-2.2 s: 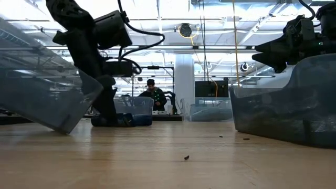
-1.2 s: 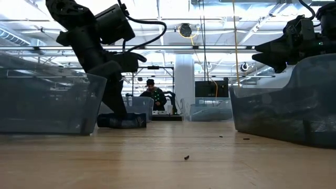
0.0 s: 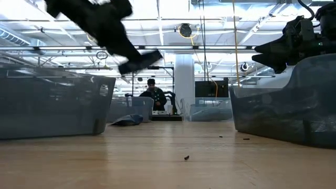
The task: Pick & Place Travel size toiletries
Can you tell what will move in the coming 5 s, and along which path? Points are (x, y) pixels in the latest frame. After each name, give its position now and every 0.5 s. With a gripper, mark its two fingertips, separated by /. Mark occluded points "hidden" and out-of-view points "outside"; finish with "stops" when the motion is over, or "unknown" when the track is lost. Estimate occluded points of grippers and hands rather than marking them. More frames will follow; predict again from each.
grey translucent plastic bin: (48, 102) (48, 102) (57, 100) (64, 100) (70, 101) (75, 101) stops
black toiletry tube: (141, 62) (54, 49) (93, 84) (112, 73) (130, 63) (135, 61) (122, 71) hidden hidden hidden hidden
robot's left gripper: (141, 57)/(141, 57) (61, 46)/(61, 46) (98, 77)/(98, 77) (147, 53)/(147, 53) (147, 57)/(147, 57) (137, 43)/(137, 43) (121, 68)/(121, 68) (126, 92)/(126, 92) (127, 99)/(128, 99) (127, 99)/(129, 99) (131, 87)/(133, 87)

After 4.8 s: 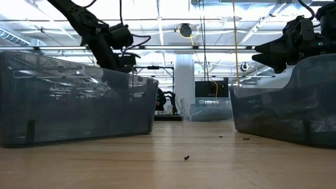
grey translucent plastic bin: (75, 101) (75, 101) (77, 101) (79, 101) (81, 101) (75, 86) (69, 71) (67, 91) (67, 97) stops
robot's left gripper: (128, 96)/(131, 96) (134, 72)/(133, 70) (122, 87)/(119, 85) (119, 93)/(118, 91) (115, 95)/(115, 95) (98, 97)/(98, 97) (76, 96)/(76, 96) (79, 97)/(83, 94) (85, 80)/(94, 71) (129, 68)/(135, 59) (141, 99)/(145, 98)

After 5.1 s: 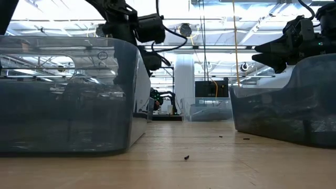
dark blue toiletry tube: hidden hidden hidden hidden (140, 120) (143, 114) (144, 83) (132, 43) (126, 50) hidden hidden
robot's left gripper: (142, 103)/(145, 102) (132, 106)/(141, 105) (126, 110)/(141, 110) (129, 124)/(141, 125) (134, 125)/(141, 126) (143, 124)/(147, 124) (150, 83)/(153, 82) (135, 45)/(137, 44) (129, 59)/(131, 60) (125, 94)/(128, 95) (127, 102)/(129, 103)

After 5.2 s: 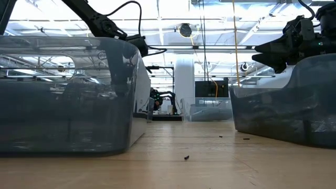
robot's left gripper: (129, 102)/(130, 104) (133, 101)/(132, 103) (133, 99)/(132, 104) (121, 76)/(124, 80) (47, 66)/(58, 64) outside outside outside outside outside outside

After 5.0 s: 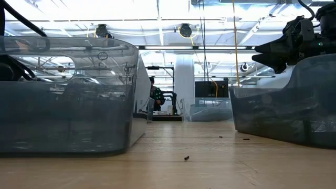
red and white toothpaste tube: hidden hidden hidden hidden hidden hidden hidden hidden (18, 87) (50, 44) (76, 45)
robot's left gripper: outside outside outside outside outside outside outside outside (11, 90)/(12, 89) (66, 50)/(66, 48) (102, 17)/(103, 15)

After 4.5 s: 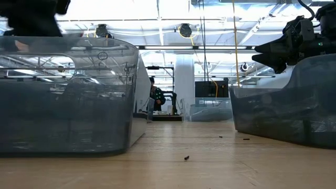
red and white toothpaste tube: (50, 44) (76, 45) (96, 45) (98, 51) (97, 72) (100, 113) (100, 126) stops
robot's left gripper: (66, 50)/(66, 48) (102, 17)/(103, 15) (110, 44)/(110, 42) (106, 60)/(106, 58) (109, 62)/(109, 60) (108, 69)/(111, 54) (59, 81)/(61, 70) (42, 64)/(44, 58) outside outside outside

